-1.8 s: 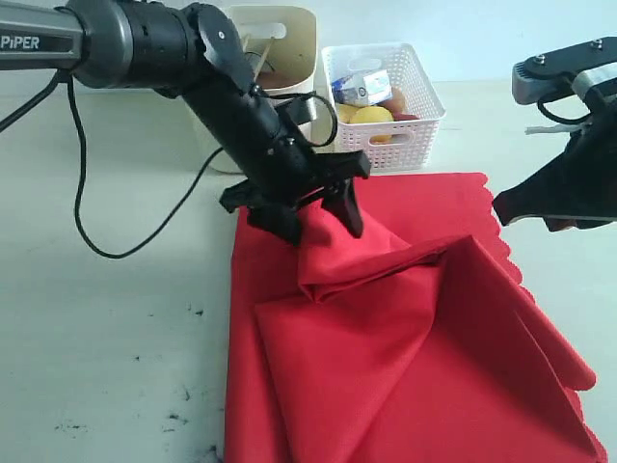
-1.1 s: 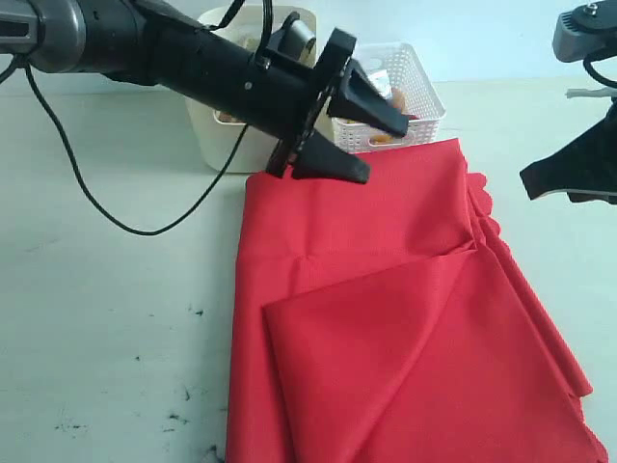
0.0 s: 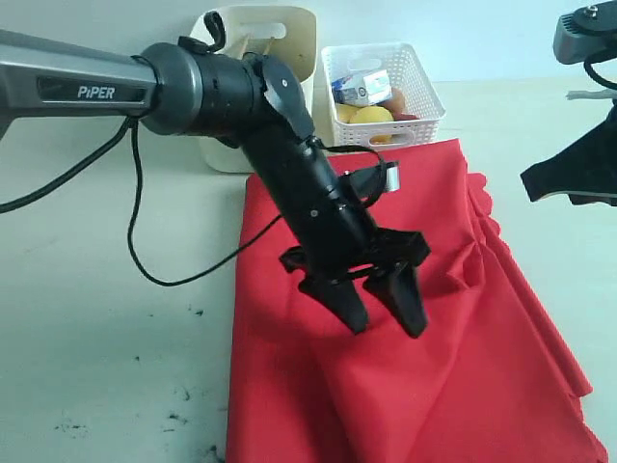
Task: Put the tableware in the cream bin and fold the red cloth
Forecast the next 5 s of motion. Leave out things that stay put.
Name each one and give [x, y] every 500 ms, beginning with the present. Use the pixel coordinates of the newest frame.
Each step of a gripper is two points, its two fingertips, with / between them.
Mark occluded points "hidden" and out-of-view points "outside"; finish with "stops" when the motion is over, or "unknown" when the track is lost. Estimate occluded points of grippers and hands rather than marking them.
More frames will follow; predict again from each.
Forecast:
red cloth: [397, 320] [397, 320] [397, 320] [397, 320] [397, 320] [397, 320] [406, 318] [416, 315] [470, 313] [550, 313] [567, 293]
robot's left gripper: [363, 334]/[419, 341] [460, 263]/[501, 258] [384, 273]/[385, 273] [287, 192]/[288, 192] [149, 144]/[150, 144] outside outside outside stops
robot's right gripper: [570, 192]/[571, 192] [570, 192]/[571, 192] [528, 211]/[528, 211] [466, 231]/[466, 231] [430, 251]/[430, 251] [371, 272]/[371, 272] [380, 288]/[380, 288] [406, 285]/[407, 285] [445, 285]/[446, 284] [564, 290]/[564, 290] [609, 280]/[610, 280]

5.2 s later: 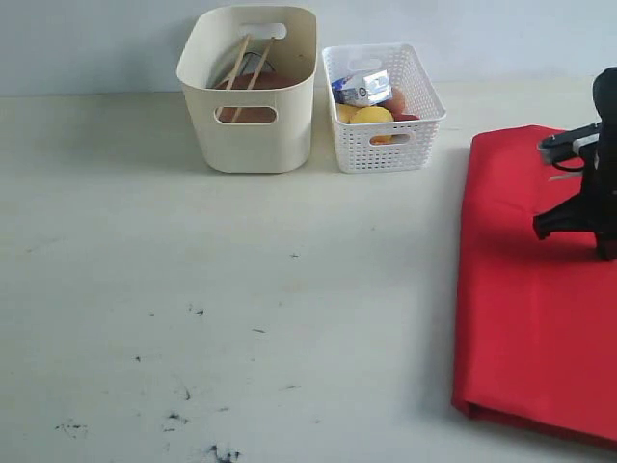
red cloth: [575, 286] [548, 224] [530, 166] [525, 155] stops
robot's right gripper: [601, 262]/[601, 261] [559, 199]/[560, 199] [502, 139]/[503, 139] [524, 89]/[525, 89] outside outside outside outside outside stops

